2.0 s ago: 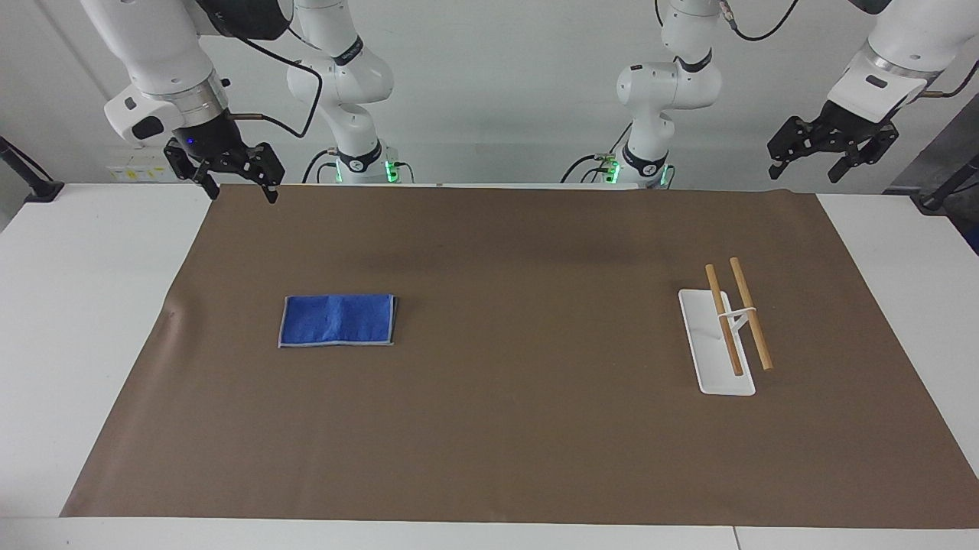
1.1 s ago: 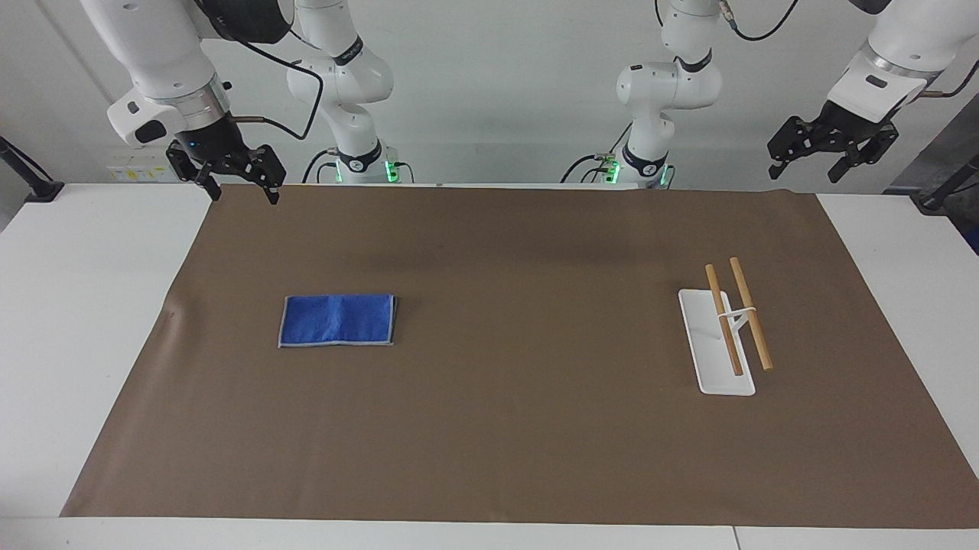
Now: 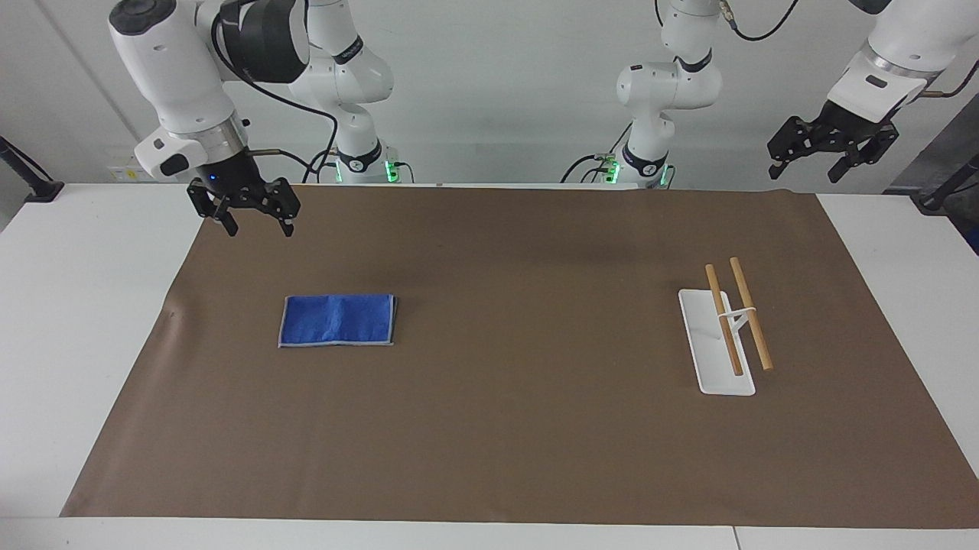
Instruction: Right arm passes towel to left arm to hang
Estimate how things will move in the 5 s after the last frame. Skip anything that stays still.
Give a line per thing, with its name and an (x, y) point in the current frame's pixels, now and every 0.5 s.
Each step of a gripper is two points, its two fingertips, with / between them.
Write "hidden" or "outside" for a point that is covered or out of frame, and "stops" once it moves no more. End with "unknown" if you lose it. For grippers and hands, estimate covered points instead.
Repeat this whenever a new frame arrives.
robot's right gripper: (234, 230)/(286, 230) (278, 282)/(326, 280) (298, 317)/(343, 315) (308, 325)/(350, 321) (314, 328)/(352, 324) (333, 330)/(339, 329) (336, 322)/(337, 322) (331, 324)/(343, 323) (318, 320)/(359, 317) (313, 324)/(353, 320) (327, 325)/(342, 324)

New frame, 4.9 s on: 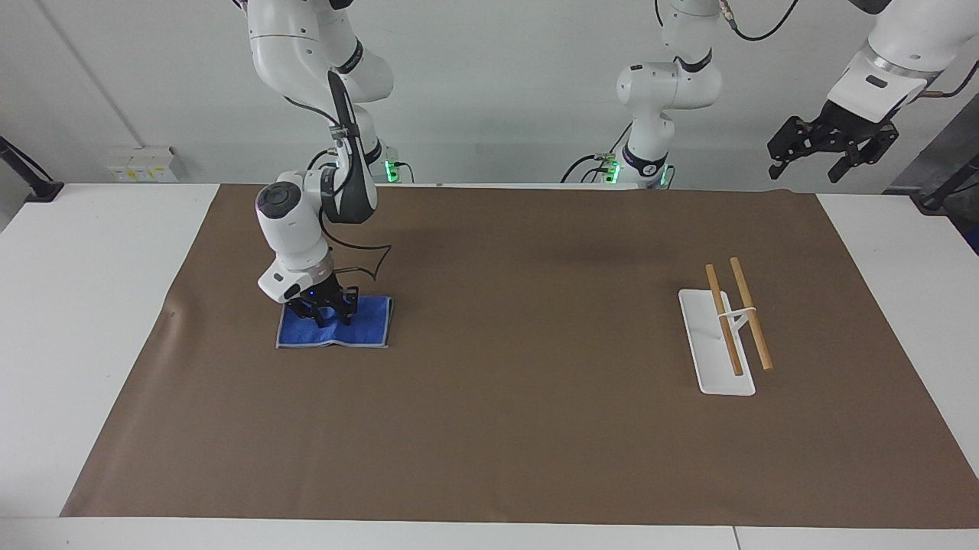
blue towel: (333, 322) (343, 330) (374, 329) (444, 313) (505, 282) (526, 270) (555, 260) (568, 245) (573, 233) stops
robot's left gripper: (776, 175)/(832, 177) (776, 175)/(832, 177) (776, 175)/(832, 177) (770, 175)/(825, 177) (715, 199)/(755, 196) (666, 212)/(682, 203) (624, 229)/(625, 213) (596, 231)/(594, 217) (592, 245)/(589, 234) (593, 246)/(590, 240) (593, 244)/(593, 244)
robot's right gripper: (323, 325)/(347, 323) (335, 326)/(337, 326) (369, 318)/(371, 317) (429, 300)/(431, 299) (492, 273)/(494, 272) (511, 259)/(512, 258) (540, 250)/(542, 248) (559, 234)/(560, 233) (563, 216)/(564, 215) stops

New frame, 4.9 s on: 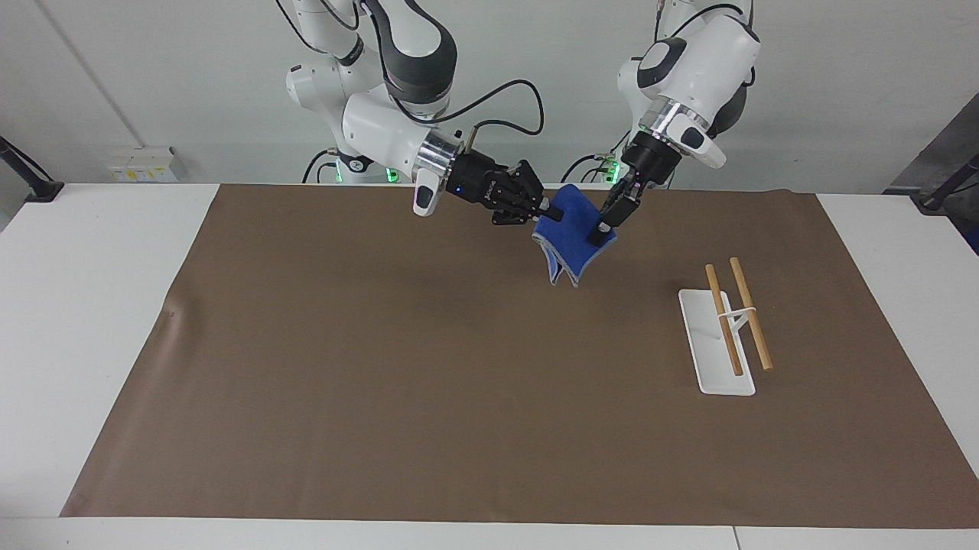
blue towel: (574, 234) (569, 252) (612, 268) (653, 284) (691, 299) (721, 307) (743, 312) (752, 312) (750, 313) (742, 315) (731, 319)
robot's left gripper: (593, 244)/(593, 243) (595, 245)/(595, 245) (622, 257)/(621, 257) (675, 279)/(675, 278) (715, 291)/(715, 291) (757, 299)/(756, 299) (791, 304)/(790, 304) (805, 304)/(804, 304) (806, 303)/(805, 303) (821, 304)/(792, 298) (852, 298)/(800, 284)
robot's right gripper: (560, 219)/(561, 218) (544, 236)/(553, 224) (502, 260)/(532, 230) (423, 298)/(460, 275) (364, 314)/(411, 293) (320, 301)/(370, 287) (266, 253)/(322, 250) (225, 220)/(281, 222) (225, 225)/(279, 228) (222, 220)/(276, 223) (216, 215)/(269, 219)

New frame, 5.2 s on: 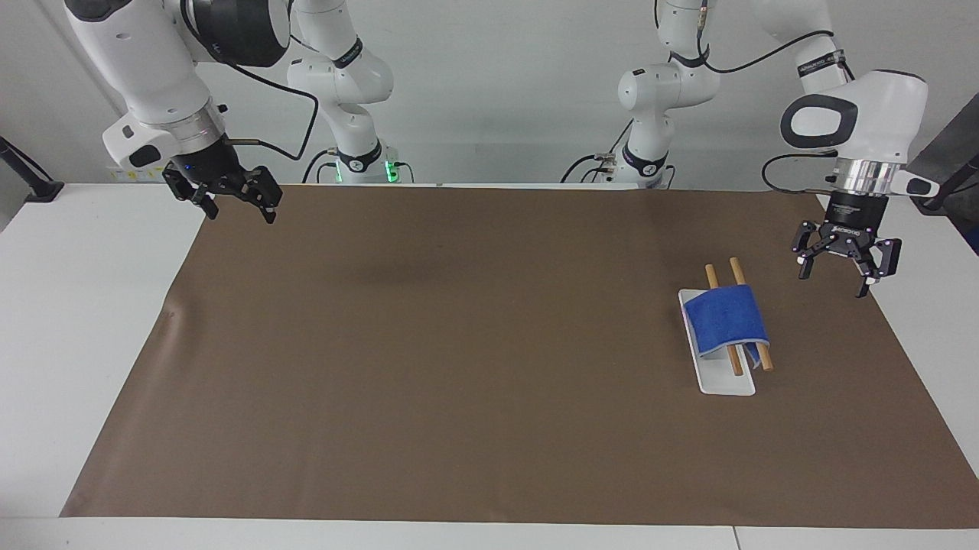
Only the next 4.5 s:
robot's left gripper: (863, 295)/(809, 278) (855, 285)/(810, 261) (768, 289)/(753, 262) (727, 279)/(760, 265) (736, 258)/(790, 258) (765, 216)/(824, 217) (757, 194)/(812, 195) (751, 177)/(807, 179) (752, 181)/(808, 183) (751, 185)/(807, 188)

